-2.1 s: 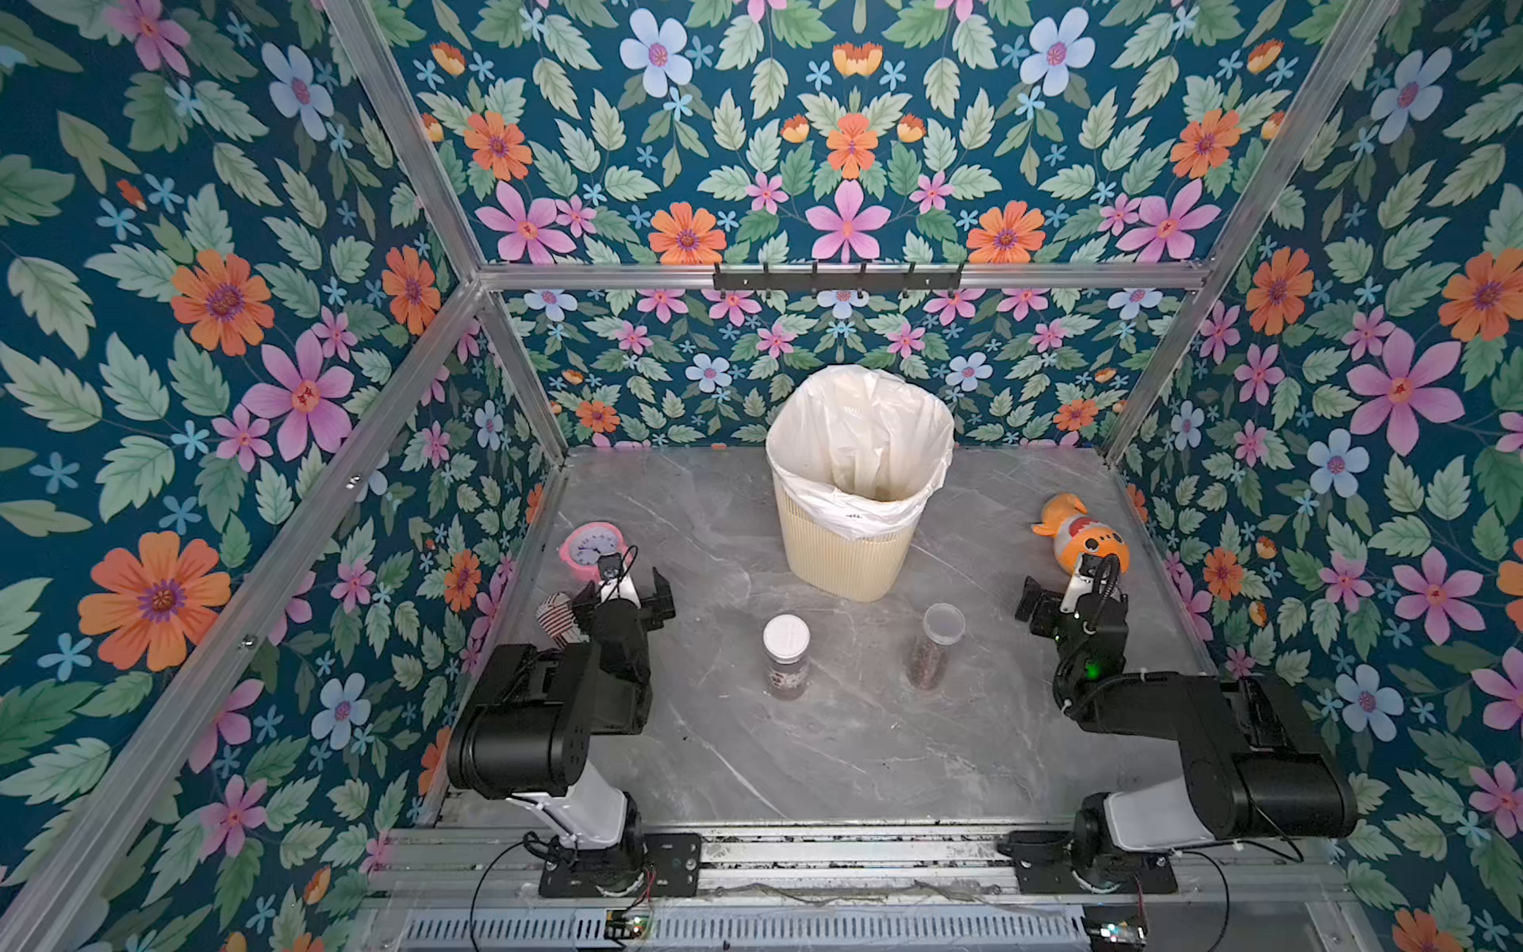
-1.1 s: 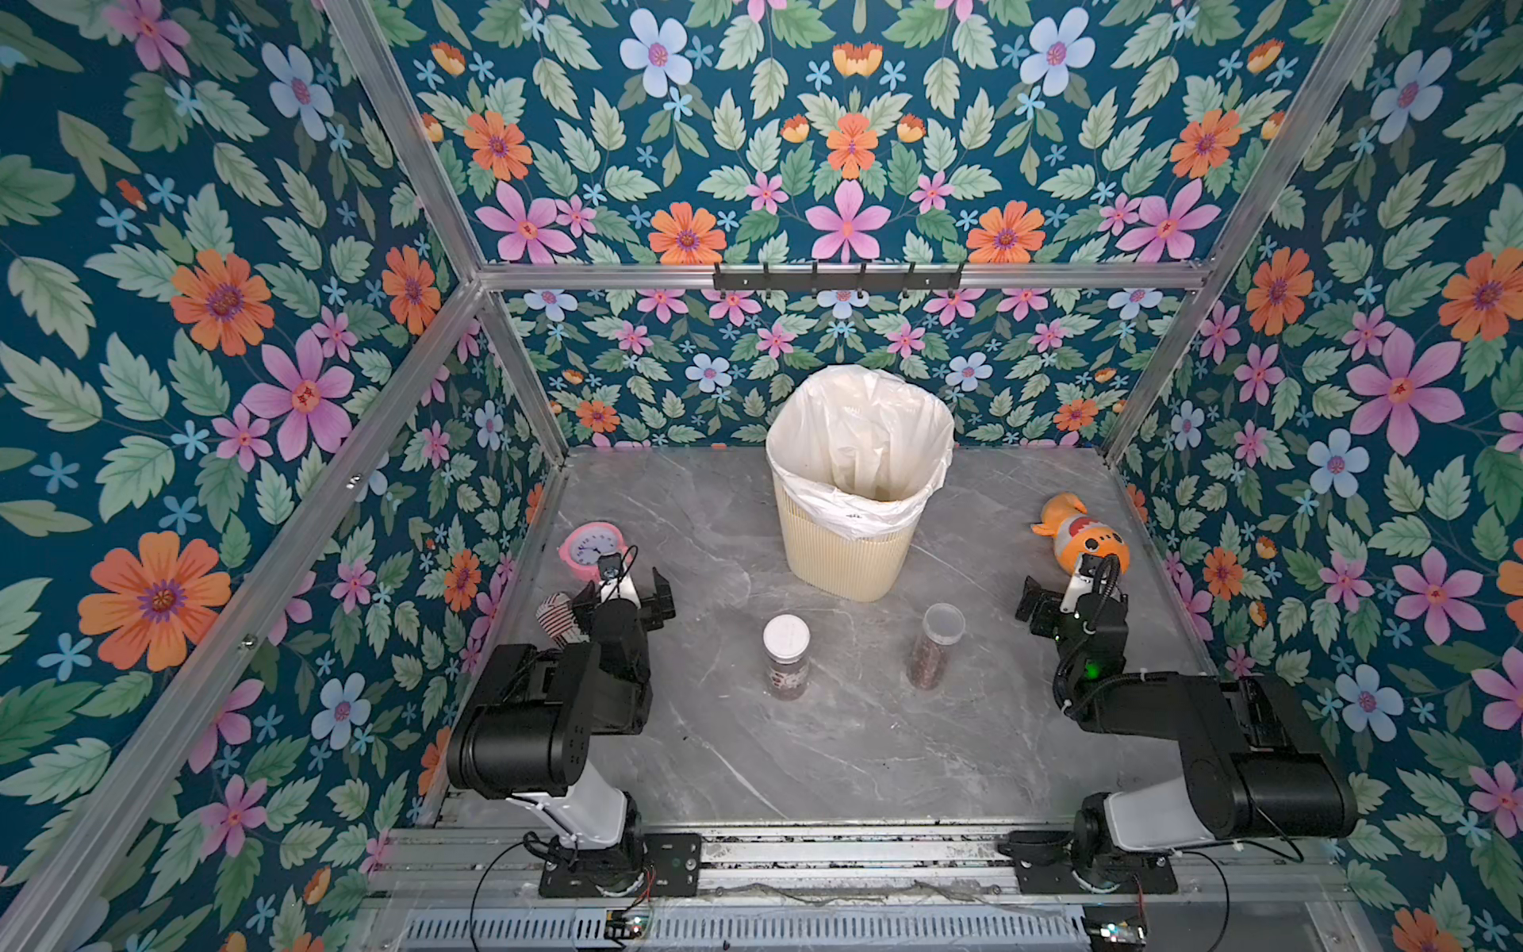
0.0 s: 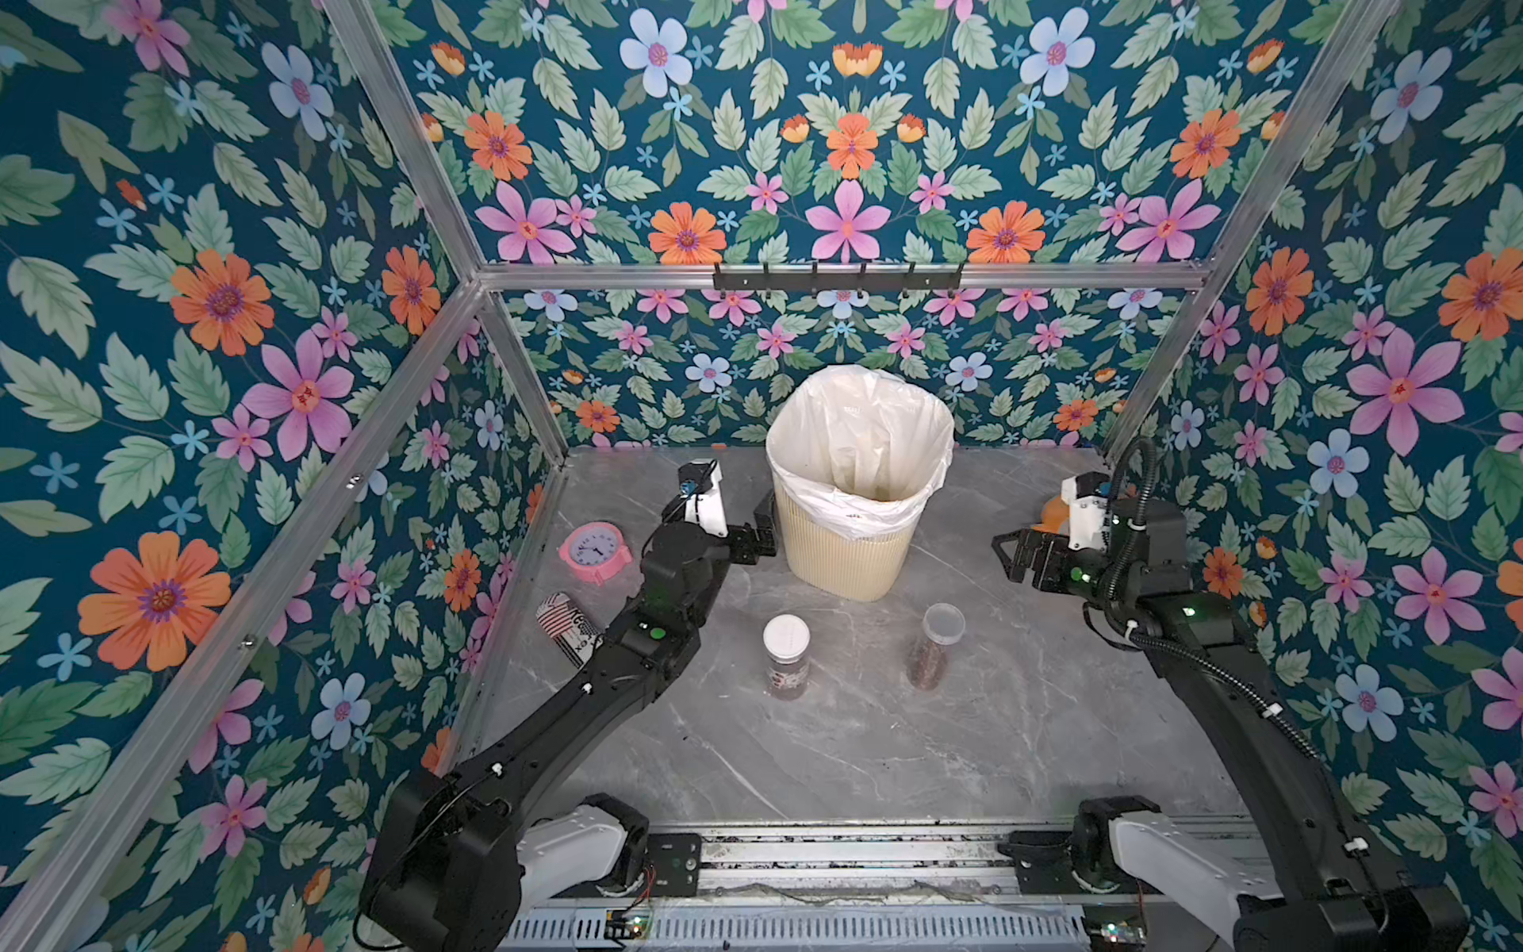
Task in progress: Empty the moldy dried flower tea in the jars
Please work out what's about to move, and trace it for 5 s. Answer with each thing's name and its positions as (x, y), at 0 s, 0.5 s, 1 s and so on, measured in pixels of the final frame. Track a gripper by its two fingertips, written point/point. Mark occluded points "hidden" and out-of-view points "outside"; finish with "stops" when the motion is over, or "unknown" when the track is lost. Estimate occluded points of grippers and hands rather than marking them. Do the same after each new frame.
robot's left gripper: (703, 490)/(766, 492) (746, 528)/(806, 531) (746, 536)/(806, 538) (748, 537)/(807, 540) (765, 539)/(823, 547) (867, 574)/(906, 620) (935, 608)/(958, 664) (936, 615)/(952, 658) (938, 624)/(950, 657) (932, 624)/(944, 657) (935, 639)/(945, 672)
robot's right gripper: (996, 541)/(1049, 549) (935, 612)/(991, 606) (914, 622)/(958, 615) (920, 631)/(961, 624) (935, 631)/(969, 625) (957, 618)/(990, 614) (946, 624)/(976, 620) (939, 624)/(969, 621) (936, 626)/(969, 623) (943, 623)/(976, 620) (948, 643)/(972, 633)

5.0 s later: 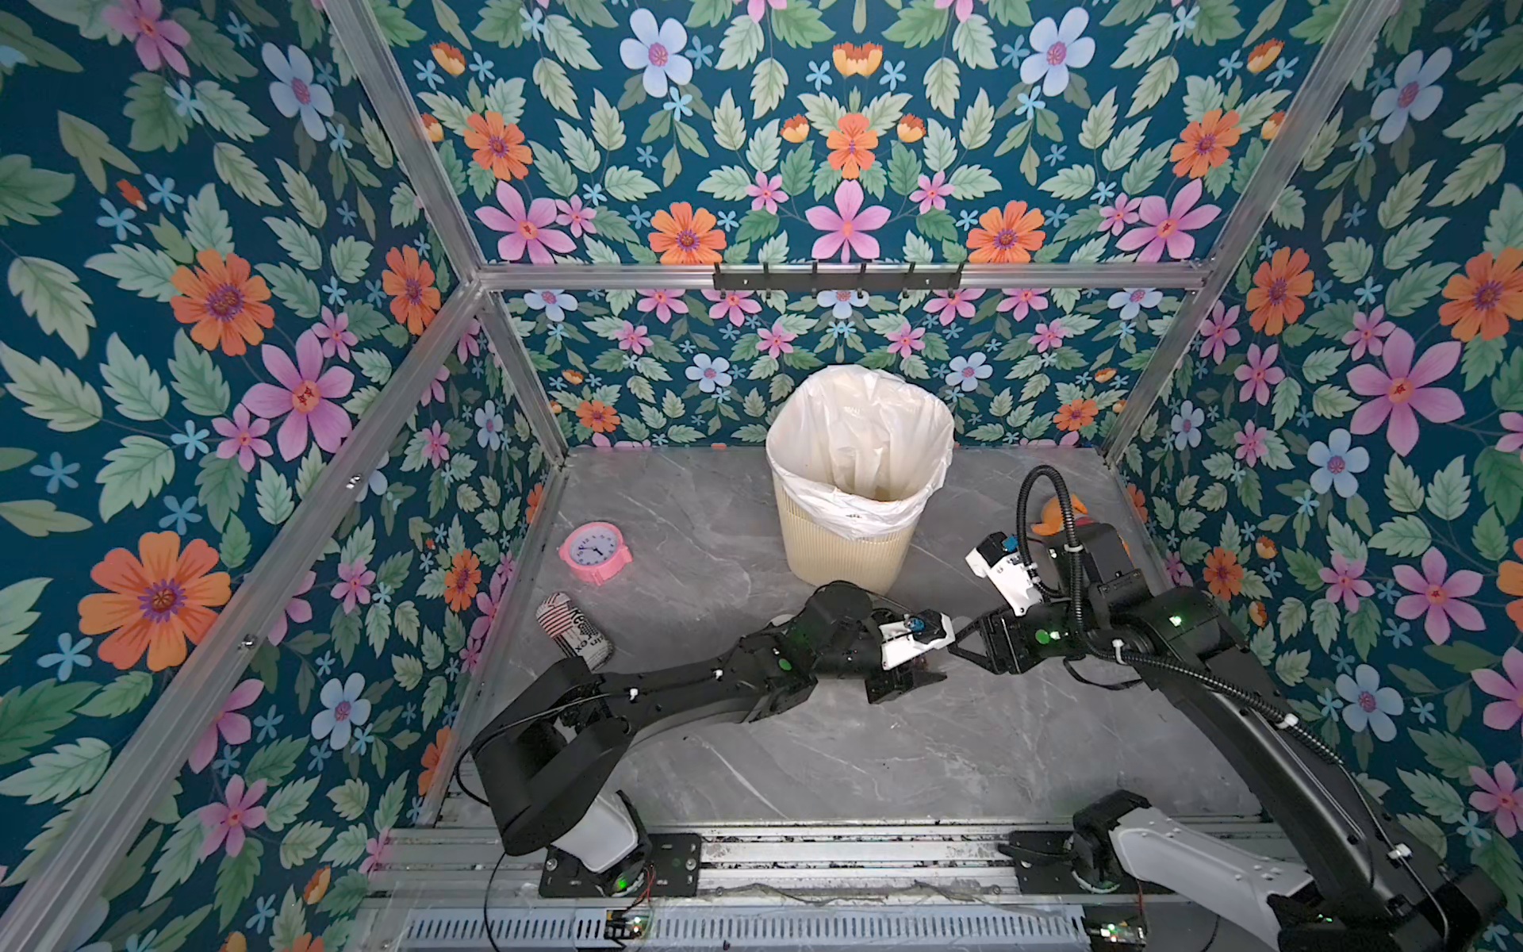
robot's right gripper: (948, 647)/(972, 635) (939, 666)/(967, 635) (941, 623)/(972, 615) (941, 614)/(966, 611) (956, 662)/(973, 641) (945, 641)/(973, 619) (938, 613)/(969, 609) (941, 626)/(965, 621) (956, 655)/(981, 641) (939, 626)/(966, 617) (939, 636)/(959, 624)

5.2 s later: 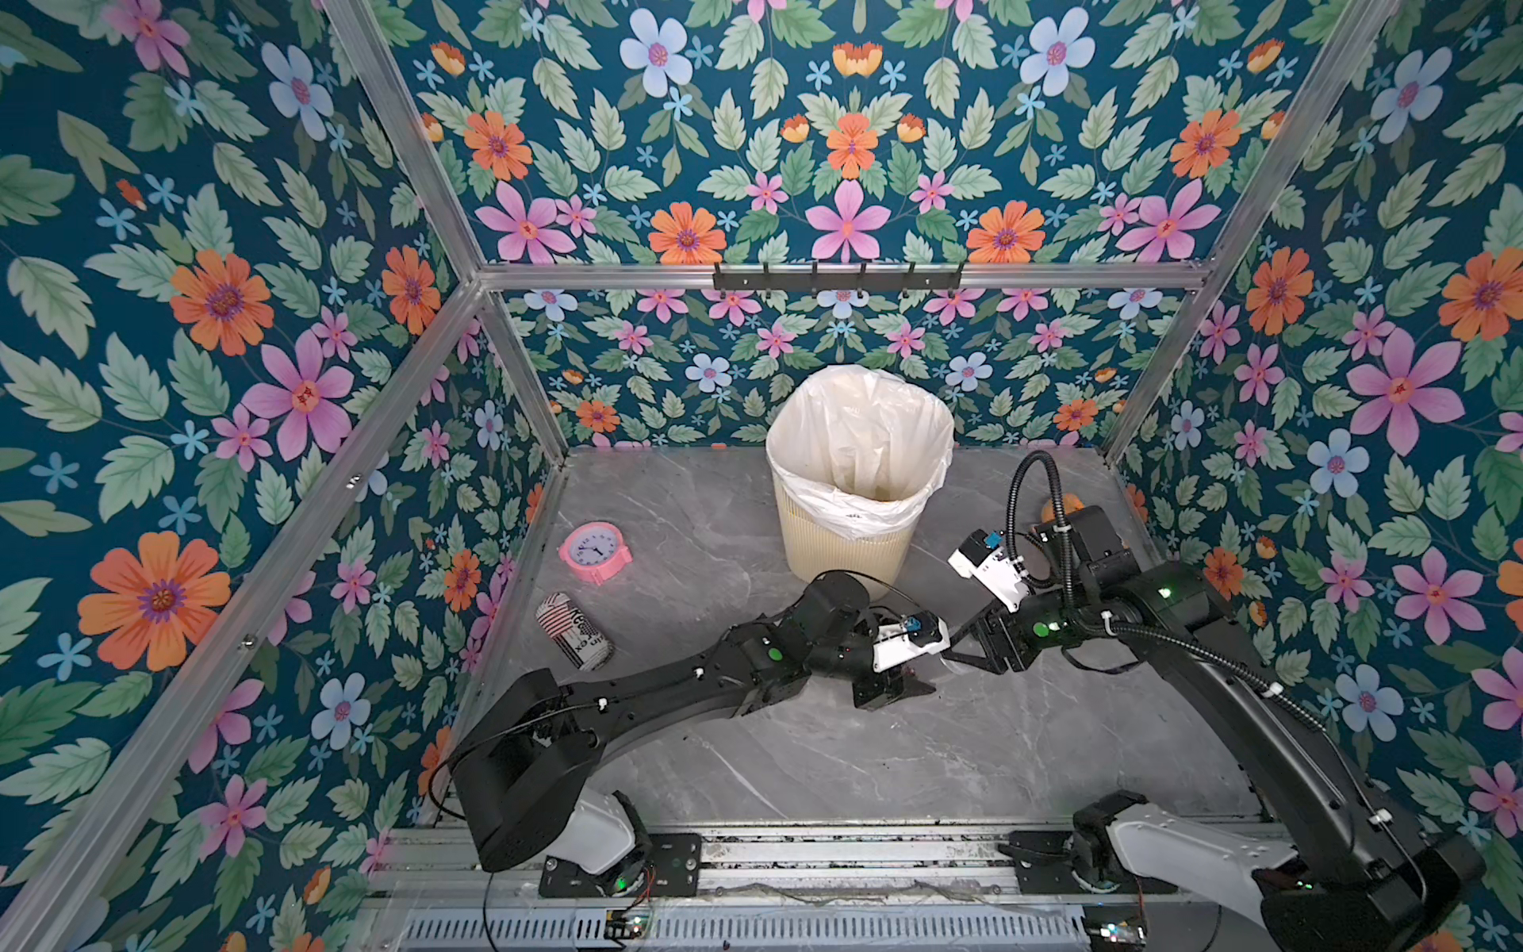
clear jar of dried flower tea: (909, 659) (908, 656) (905, 632) (901, 617) (900, 617) (901, 622) (902, 627) (900, 622) (907, 643) (908, 650) (908, 636)
translucent jar lid: (938, 631) (934, 629) (934, 605) (932, 589) (931, 588) (933, 592) (935, 597) (933, 591) (945, 622) (946, 630) (941, 613)
robot's left gripper: (925, 651)/(932, 686) (932, 649)/(936, 684) (908, 614)/(921, 646) (896, 593)/(913, 623) (909, 616)/(921, 649) (928, 652)/(931, 689) (906, 609)/(920, 641) (896, 595)/(914, 625) (916, 628)/(926, 663) (931, 661)/(934, 697) (910, 611)/(924, 644)
robot's right gripper: (944, 653)/(962, 636) (953, 674)/(971, 639) (935, 621)/(968, 611) (917, 593)/(947, 595) (930, 621)/(952, 614) (940, 662)/(958, 627) (927, 606)/(956, 596) (920, 598)/(946, 597) (936, 639)/(956, 626) (938, 670)/(956, 632) (928, 620)/(960, 605)

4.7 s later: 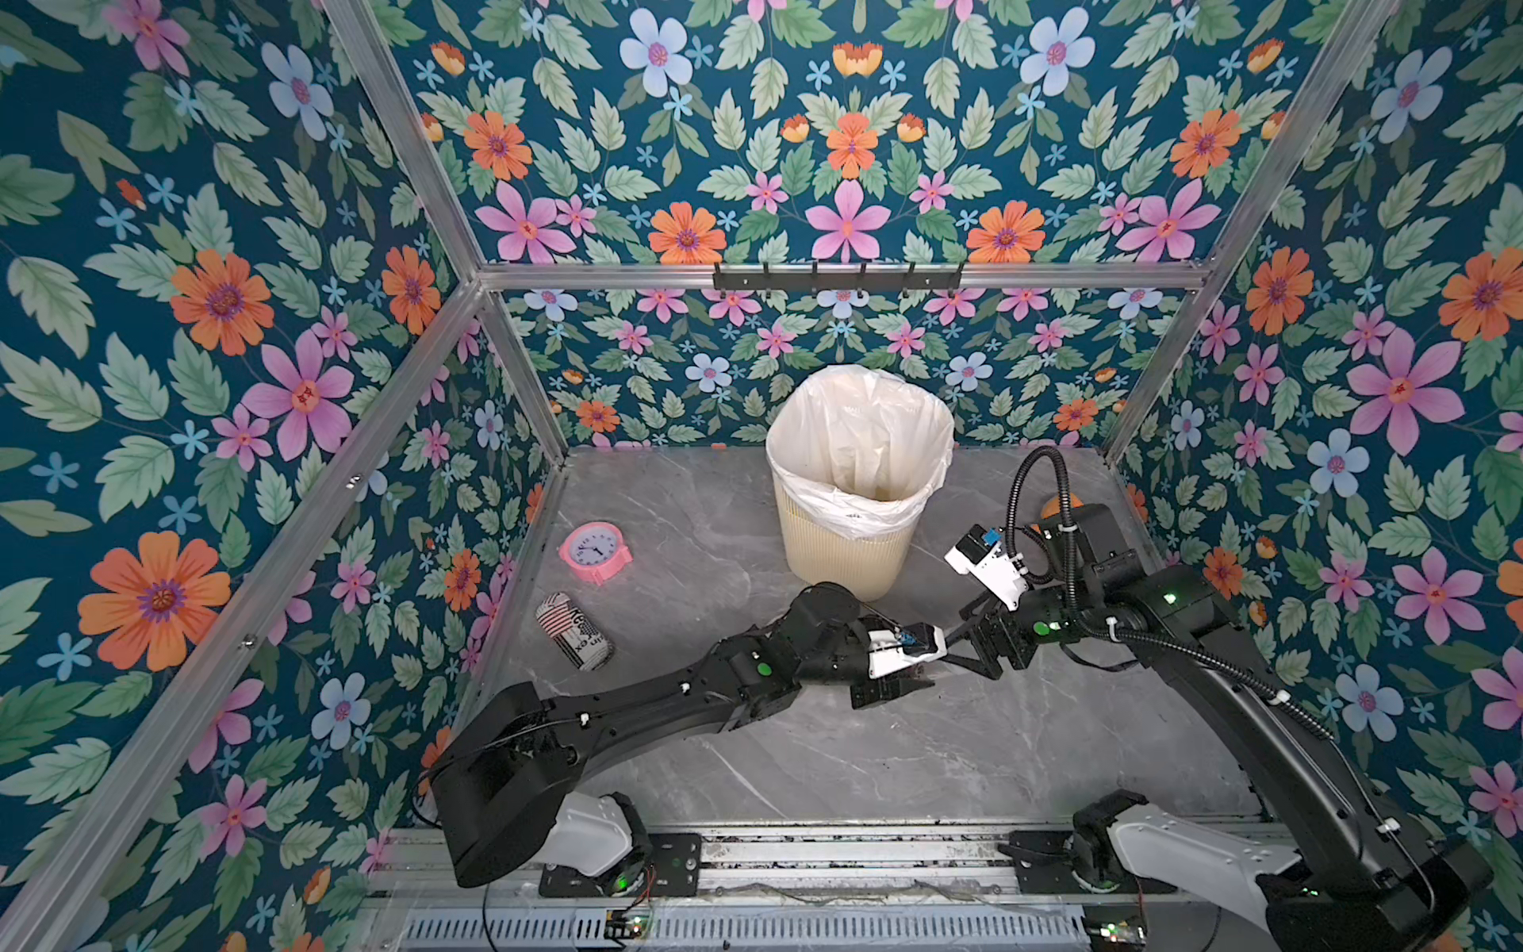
translucent jar lid: (947, 633) (938, 600) (938, 595) (936, 619) (935, 628) (935, 614) (935, 600) (939, 607) (937, 618) (949, 608) (980, 587)
robot's left gripper: (925, 648)/(931, 684) (904, 603)/(919, 633) (901, 600)/(917, 630) (919, 642)/(927, 678) (927, 654)/(932, 689) (913, 613)/(925, 645) (903, 612)/(916, 642) (909, 616)/(921, 647) (917, 644)/(921, 675) (906, 639)/(912, 670) (899, 624)/(908, 656)
robot's right gripper: (934, 652)/(959, 618) (922, 603)/(958, 599) (923, 602)/(950, 601) (935, 649)/(953, 633) (933, 661)/(951, 632) (925, 611)/(959, 602) (921, 606)/(952, 602) (921, 614)/(947, 609) (924, 635)/(941, 623) (930, 613)/(948, 605) (971, 593)/(1000, 593)

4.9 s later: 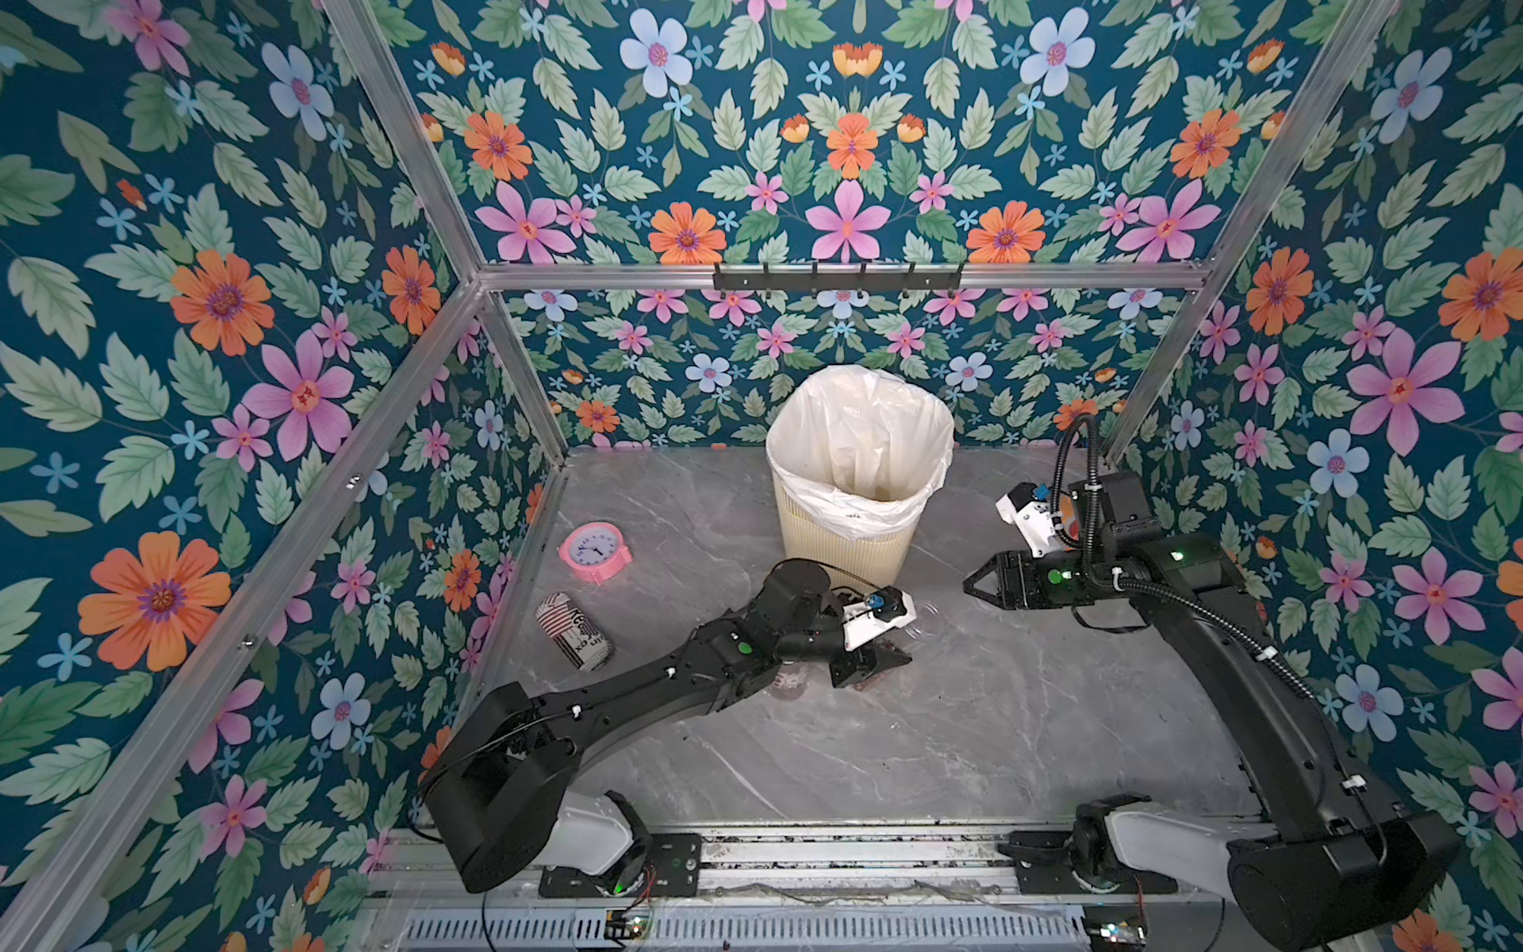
clear jar of dried flower tea: (883, 647) (885, 629) (888, 617) (906, 592) (936, 543) (954, 483) (940, 438) (938, 397) (971, 383) (976, 397) (974, 403)
translucent jar lid: (978, 583) (987, 603) stops
robot's left gripper: (901, 628)/(909, 659) (895, 606)/(907, 638) (894, 593)/(908, 624) (902, 576)/(919, 604) (937, 527)/(956, 554) (946, 459)/(973, 480) (923, 414)/(951, 421) (923, 377)/(950, 380) (958, 362)/(983, 361) (957, 383)/(980, 382) (955, 394)/(976, 392)
robot's right gripper: (965, 588)/(991, 587) (978, 611)/(1011, 615) (973, 624)/(1010, 630) (985, 592)/(1026, 602) (971, 592)/(1001, 590) (969, 553)/(983, 558) (976, 510)/(984, 529) (1020, 432)/(993, 475) (1015, 405)/(979, 451) (1023, 390)/(983, 432) (1016, 391)/(987, 420)

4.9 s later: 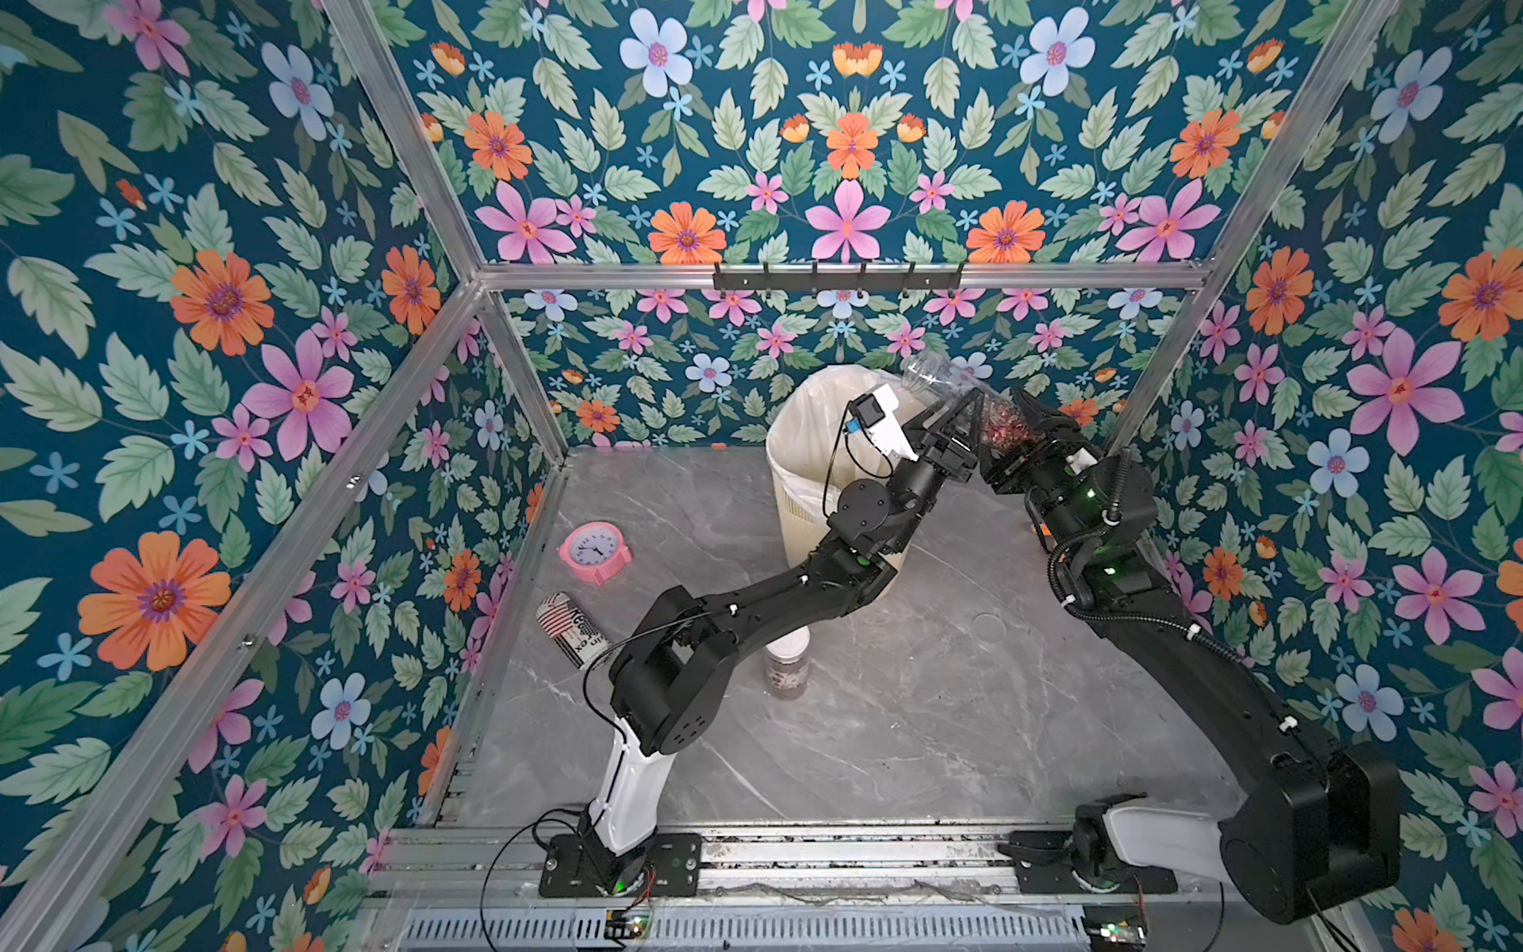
clear jar of dried flower tea: (973, 402) (975, 404) (981, 401) (979, 417) (959, 419) (921, 416) (895, 426) (902, 424) (922, 413) (942, 408) (958, 421)
robot's left gripper: (955, 392)/(976, 391) (953, 396)/(983, 392) (926, 410)/(972, 403) (812, 414)/(858, 401) (744, 457)/(790, 442) (721, 487)/(763, 468) (713, 495)/(755, 475) (713, 496)/(756, 476) (724, 490)/(765, 472) (774, 446)/(810, 438) (842, 424)/(869, 422)
robot's right gripper: (1017, 388)/(985, 421) (1019, 393)/(992, 419) (1032, 391)/(1006, 418) (1030, 394)/(1018, 424) (1005, 381)/(1012, 409) (931, 364)/(956, 378) (876, 378)/(909, 372) (891, 377)/(923, 376) (922, 361)/(954, 365) (974, 359)/(988, 377) (996, 375)/(992, 397)

